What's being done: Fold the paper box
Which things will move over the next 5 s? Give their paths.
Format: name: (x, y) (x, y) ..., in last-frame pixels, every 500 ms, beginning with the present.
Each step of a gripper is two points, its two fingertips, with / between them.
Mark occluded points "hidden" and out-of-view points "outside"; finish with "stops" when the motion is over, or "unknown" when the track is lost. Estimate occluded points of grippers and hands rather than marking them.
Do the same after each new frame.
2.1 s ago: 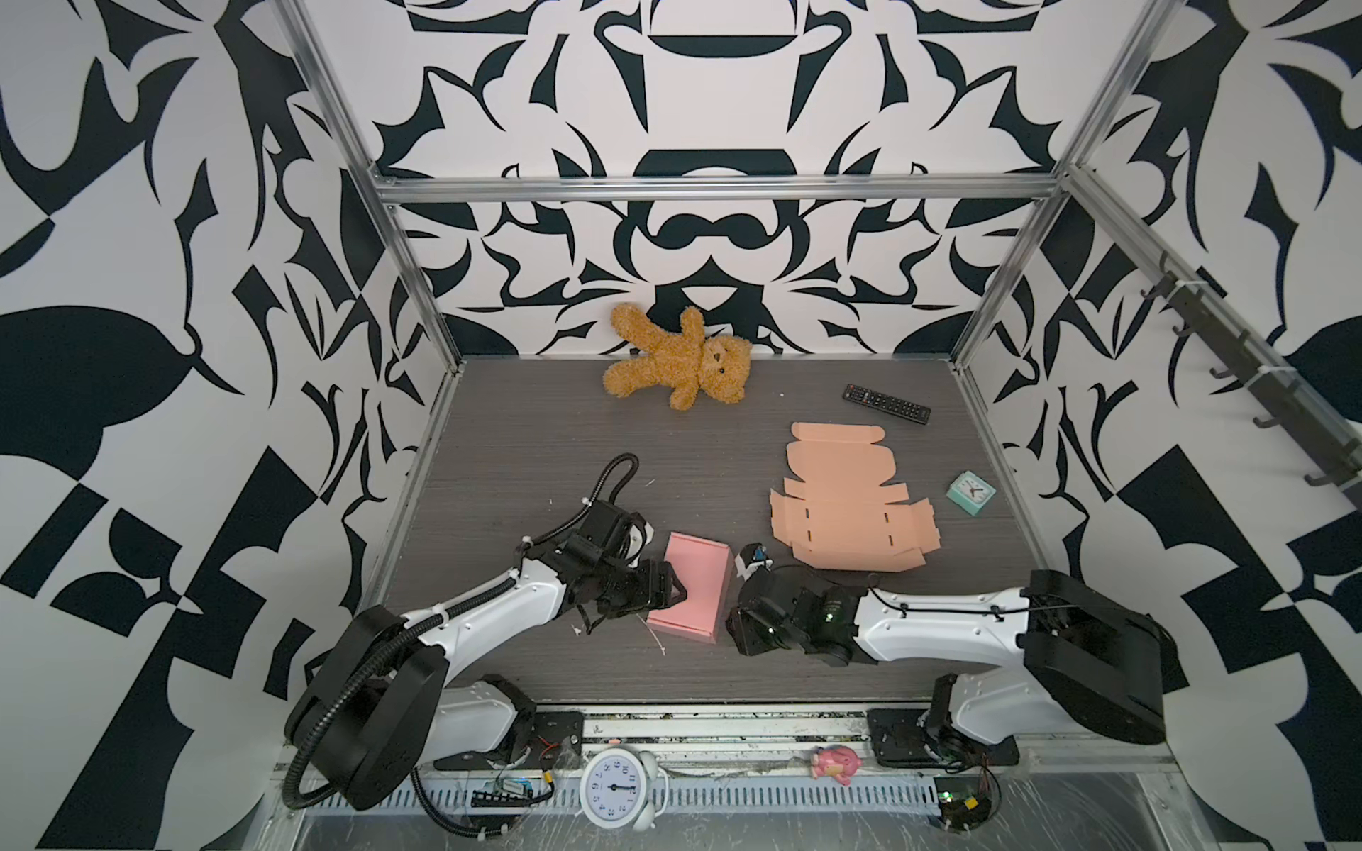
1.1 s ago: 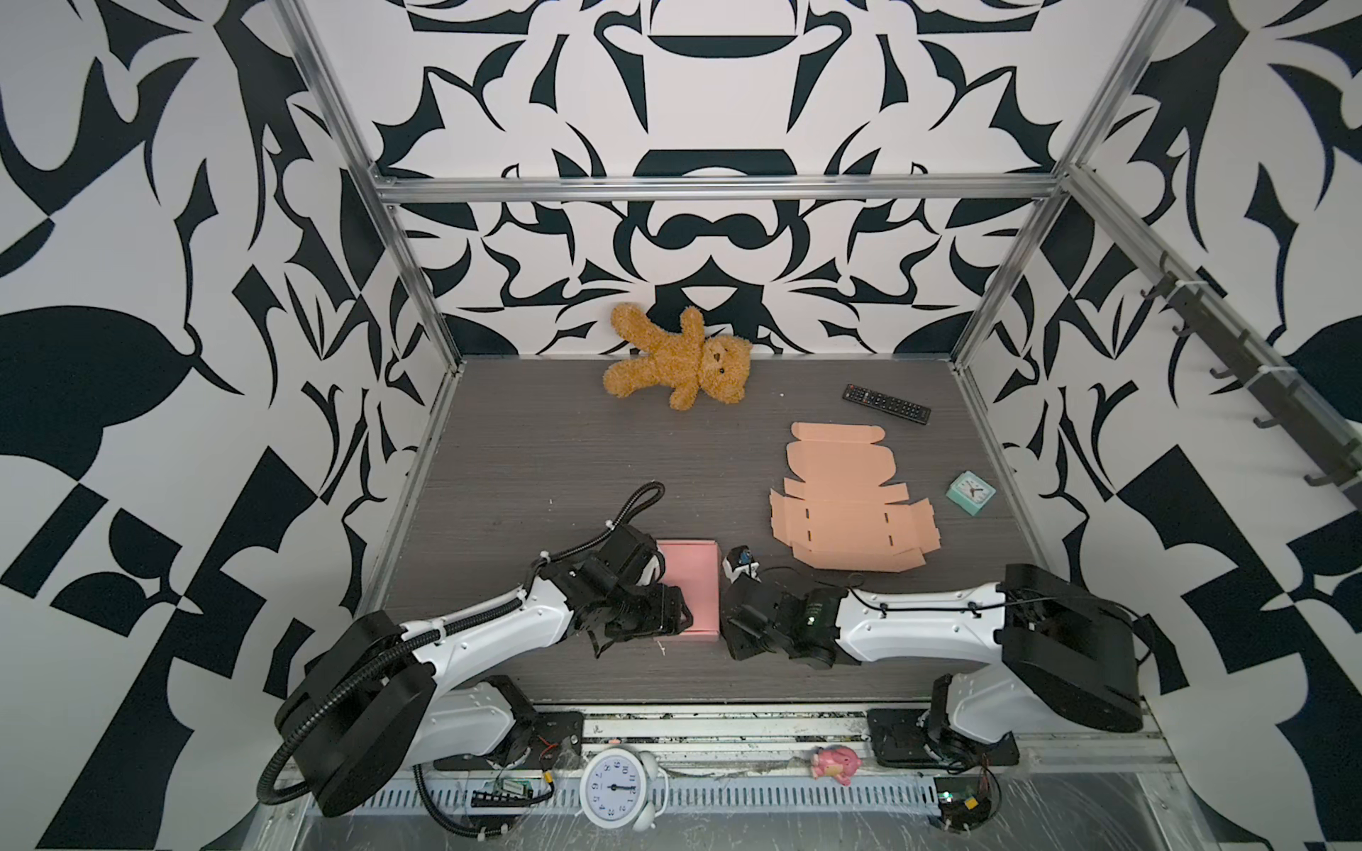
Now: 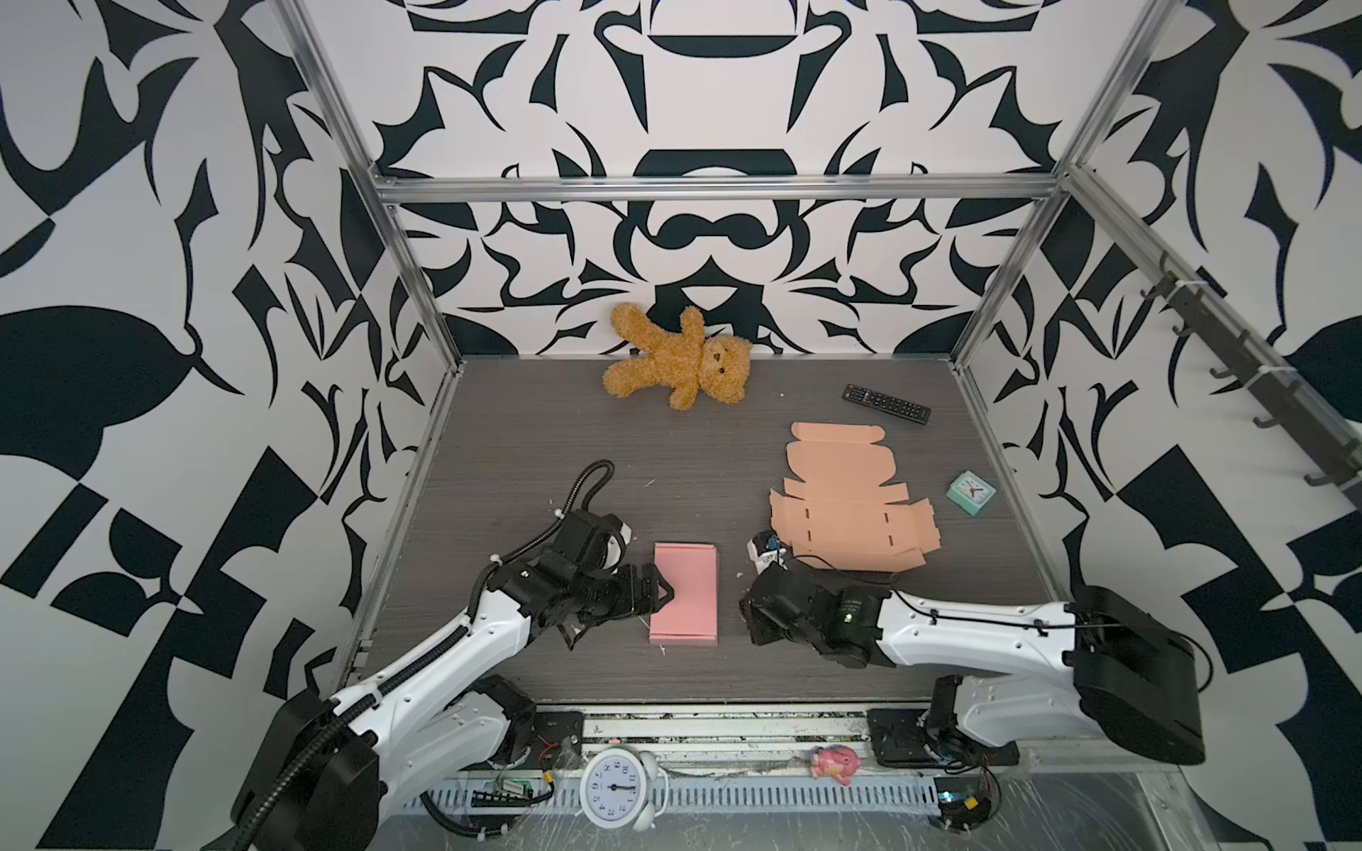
robot's left gripper: (628, 605)/(672, 595) (642, 577)/(683, 567) (653, 569)/(691, 560) (657, 565)/(695, 555) (659, 567)/(693, 555) (658, 567)/(693, 556) (644, 588)/(683, 575) (648, 606)/(686, 594) (658, 614)/(696, 602) (658, 613)/(696, 601) (651, 628)/(691, 618)
robot's right gripper: (742, 605)/(759, 600) (746, 574)/(753, 573) (732, 567)/(736, 566) (725, 564)/(727, 564) (718, 561)/(720, 561) (718, 561)/(721, 562) (730, 581)/(734, 581) (732, 599)/(737, 599) (722, 597)/(726, 597) (723, 601)/(728, 600) (745, 620)/(750, 619)

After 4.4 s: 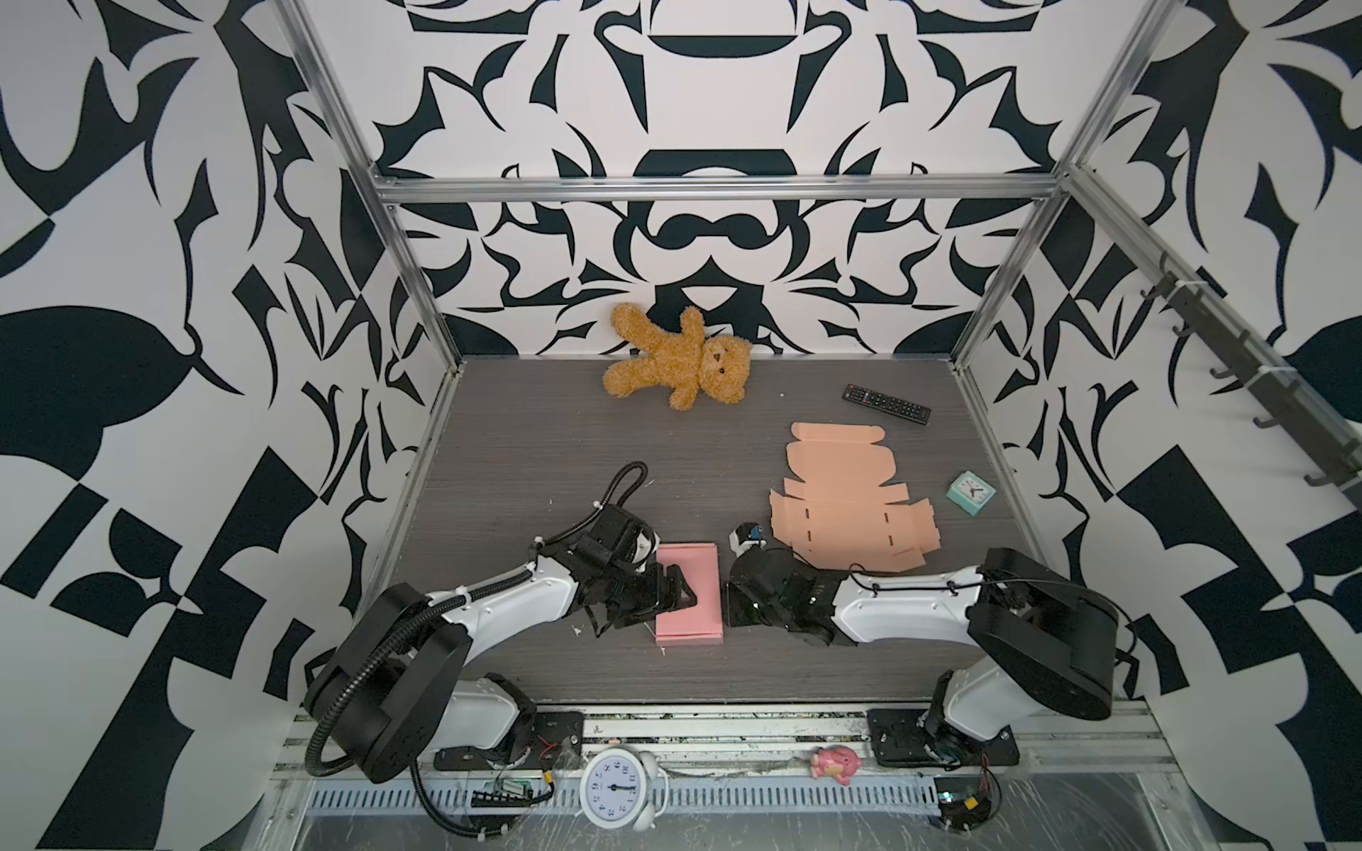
robot's left gripper: (657, 614)/(696, 602) (652, 620)/(691, 609) (654, 639)/(693, 630) (655, 640)/(694, 628) (652, 637)/(691, 625) (635, 582)/(671, 565) (619, 571)/(655, 553) (633, 593)/(671, 580) (634, 610)/(669, 596) (644, 604)/(677, 590) (644, 594)/(676, 581)
robot's right gripper: (721, 598)/(726, 597) (746, 616)/(751, 616) (735, 631)/(740, 630) (720, 626)/(725, 625) (718, 626)/(724, 625) (689, 631)/(696, 629) (674, 627)/(699, 618) (702, 572)/(732, 562) (709, 563)/(737, 554) (701, 564)/(726, 557) (702, 560)/(726, 554)

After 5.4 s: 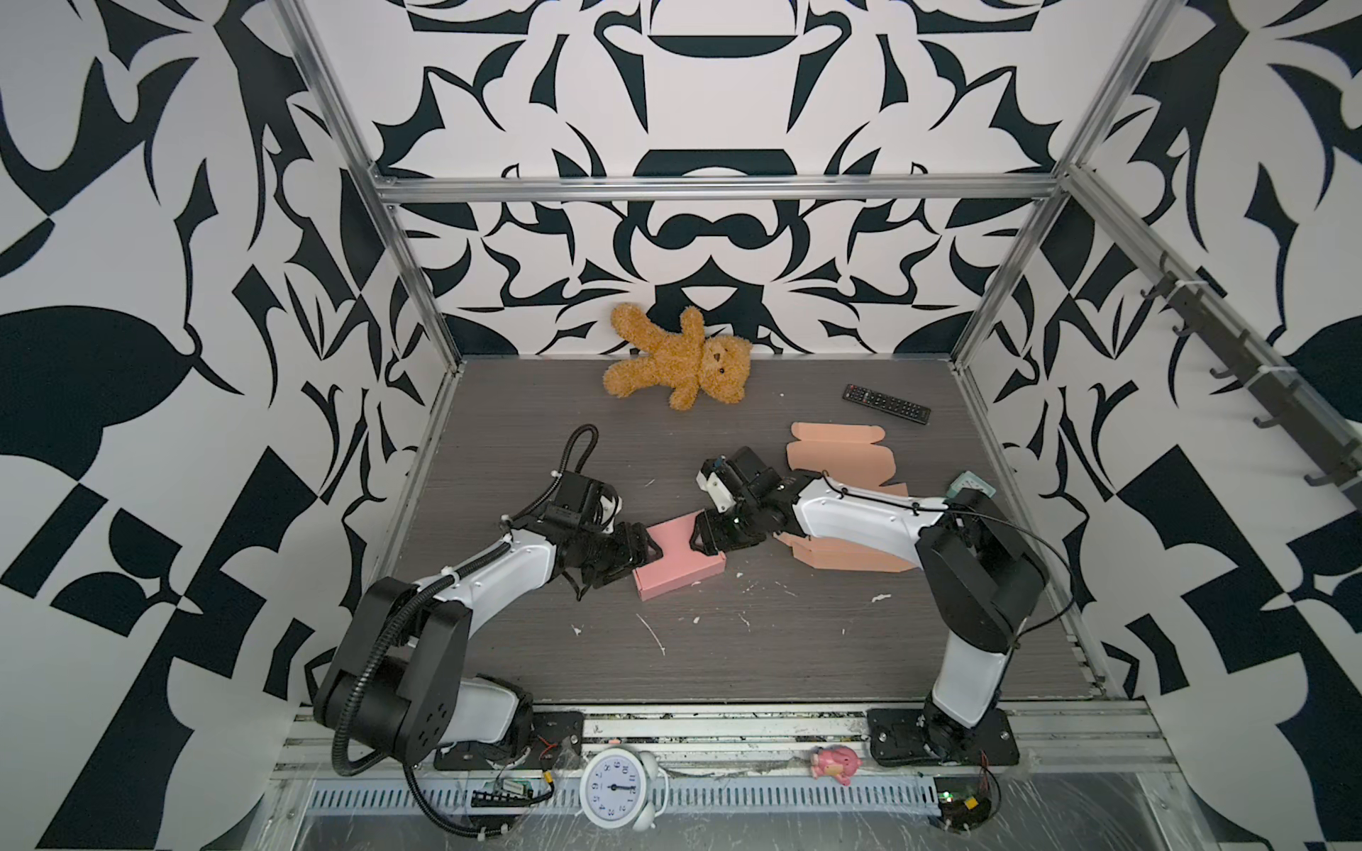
pink folded paper box: (675, 555) (668, 519) (671, 480) (672, 458) stops
robot's left gripper: (632, 569)/(662, 554) (628, 528)/(657, 514) (632, 488)/(659, 474) (636, 463)/(661, 449) (635, 456)/(660, 442) (635, 454)/(667, 434) (627, 455)/(662, 434) (626, 501)/(665, 483) (645, 545)/(687, 532) stops
robot's right gripper: (690, 546)/(713, 541) (683, 510)/(705, 508) (684, 472)/(704, 473) (687, 451)/(706, 453) (686, 450)/(705, 452) (678, 448)/(708, 451) (689, 438)/(727, 440) (732, 487)/(773, 482) (748, 515)/(783, 506) (754, 523)/(785, 515) (766, 523)/(785, 517)

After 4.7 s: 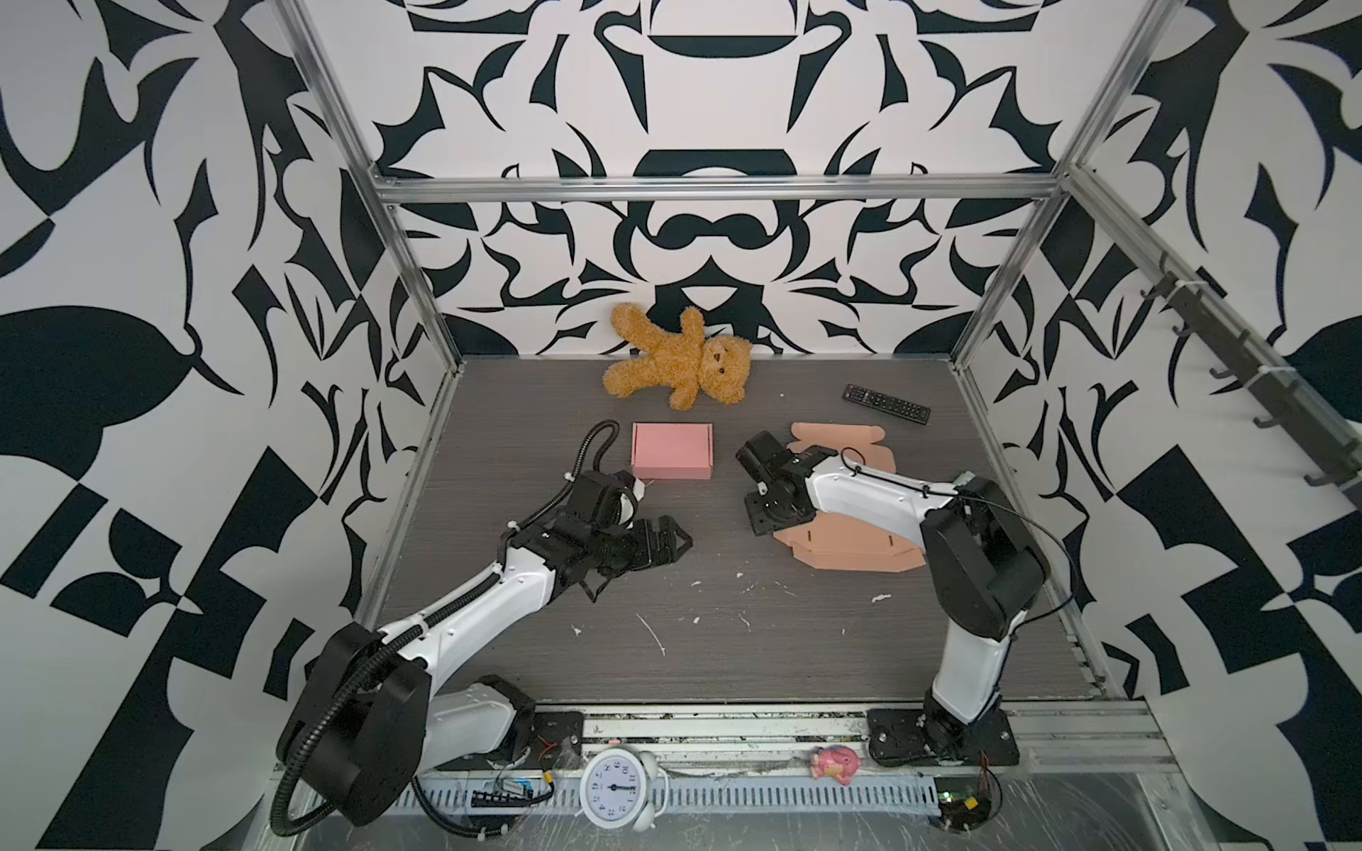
flat peach cardboard box blank: (849, 504) (849, 504) (851, 502) (839, 496) (820, 493) (787, 482) (745, 491) (711, 513) (696, 549) (689, 577) (689, 579)
robot's left gripper: (647, 555)/(691, 543) (650, 553)/(693, 541) (647, 560)/(690, 547) (650, 561)/(692, 548) (645, 559)/(688, 545) (616, 538)/(654, 516) (581, 522)/(614, 491) (553, 495)/(586, 465) (552, 492)/(585, 463) (553, 500)/(586, 471) (563, 506)/(595, 478)
robot's right gripper: (758, 522)/(785, 514) (771, 527)/(787, 523) (788, 529)/(796, 527) (798, 533)/(798, 533) (803, 525)/(803, 525) (794, 531)/(794, 531) (775, 548)/(775, 548) (757, 567)/(757, 567) (736, 614)/(736, 614) (730, 637)/(731, 633) (724, 623)/(732, 605)

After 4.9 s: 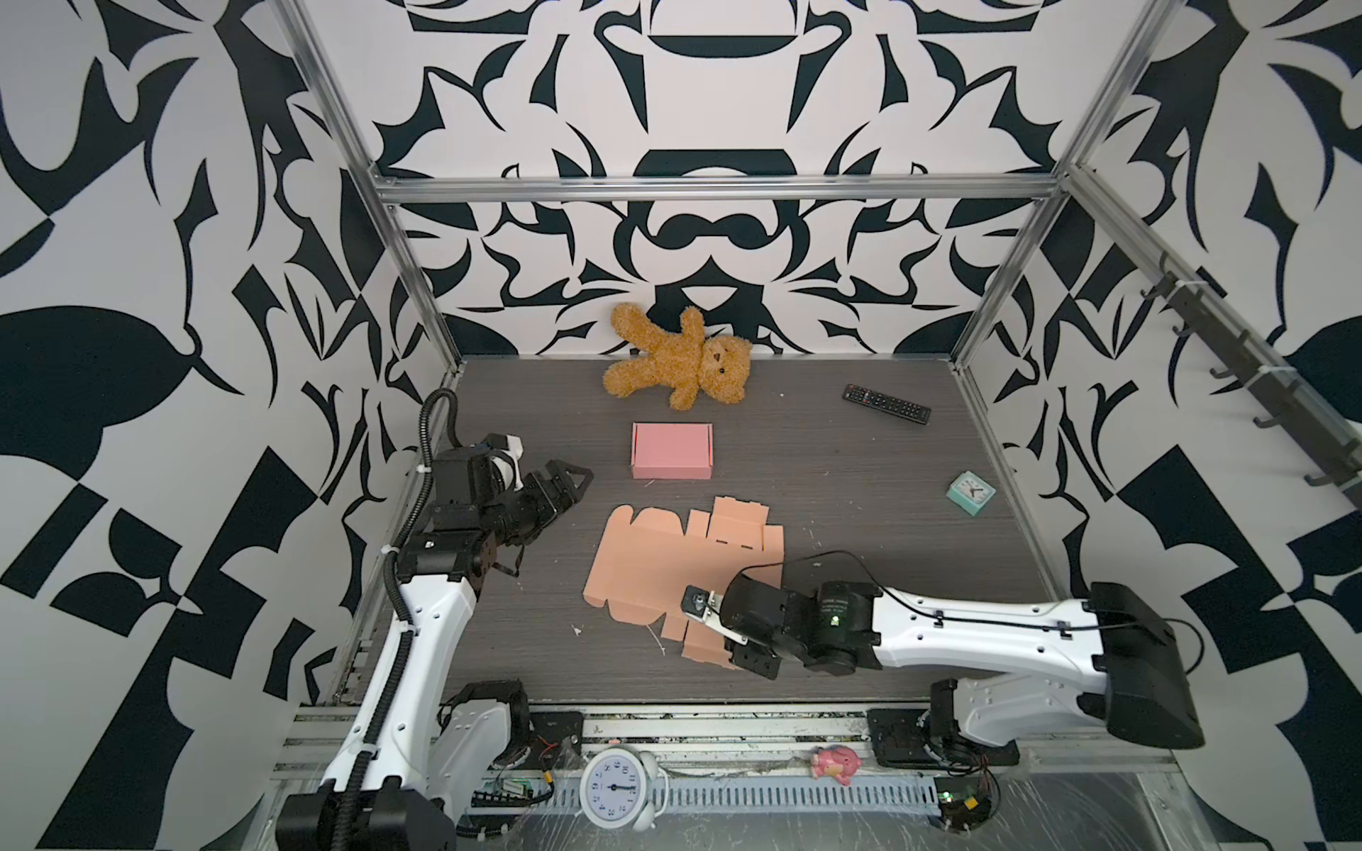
robot's left gripper: (557, 503)/(590, 475) (611, 531)/(647, 511) (648, 557)/(690, 547) (656, 564)/(699, 556) (655, 563)/(699, 554) (655, 563)/(699, 554) (655, 563)/(699, 553) (655, 562)/(699, 553) (656, 562)/(700, 553) (658, 567)/(697, 558) (656, 579)/(688, 572)
robot's right gripper: (728, 638)/(733, 619) (748, 573)/(761, 566) (779, 593)/(792, 593) (777, 594)/(788, 596) (771, 594)/(782, 596) (760, 586)/(767, 588) (762, 583)/(764, 583) (783, 584)/(785, 584) stops

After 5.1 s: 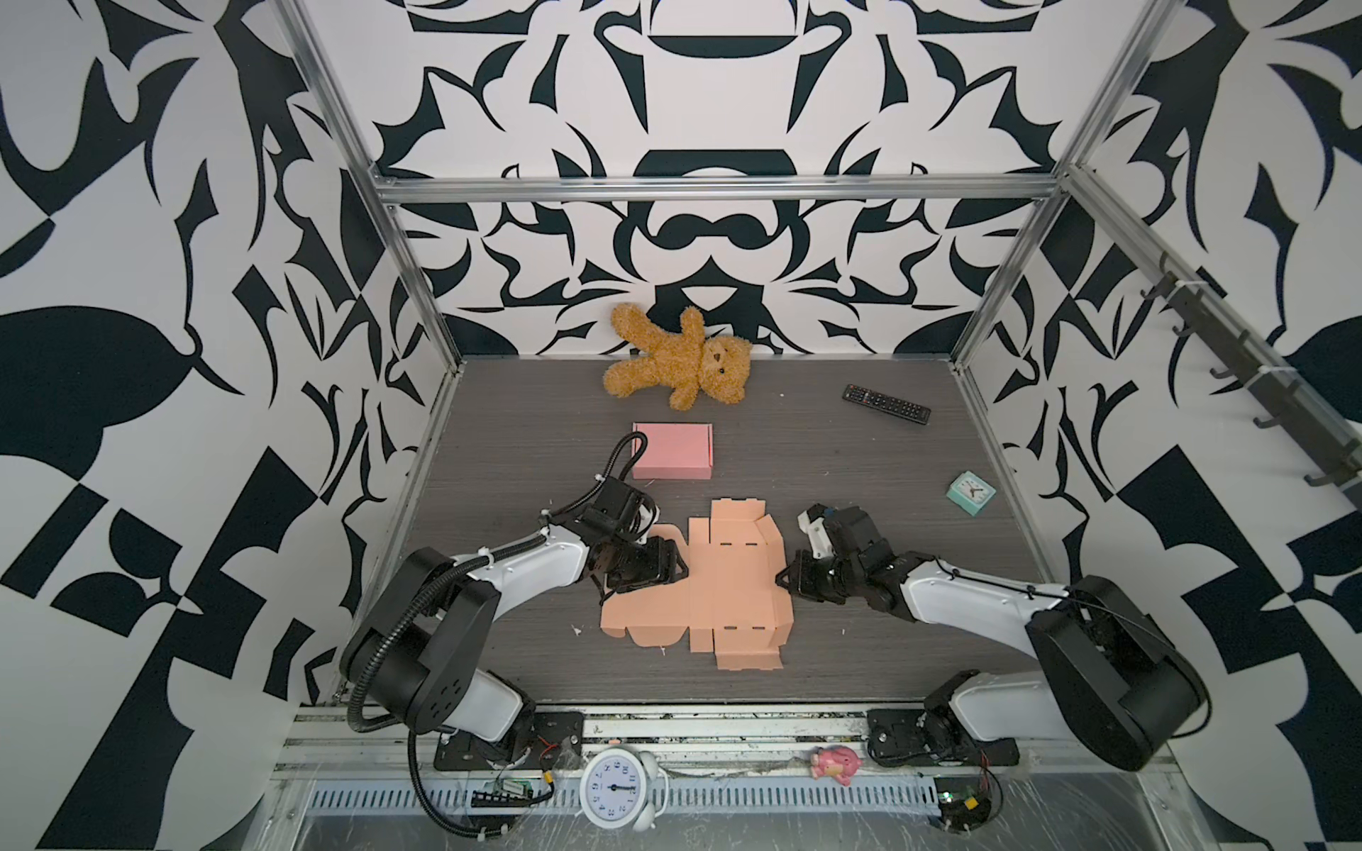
robot's left gripper: (656, 580)/(687, 574) (667, 574)/(684, 571) (713, 532)/(714, 531) (733, 515)/(734, 514) (749, 512)/(750, 512) (754, 530)/(755, 530) (749, 547)/(750, 547) (686, 532)/(702, 529) (675, 540)/(703, 536) (681, 544)/(705, 540) (689, 552)/(711, 549)

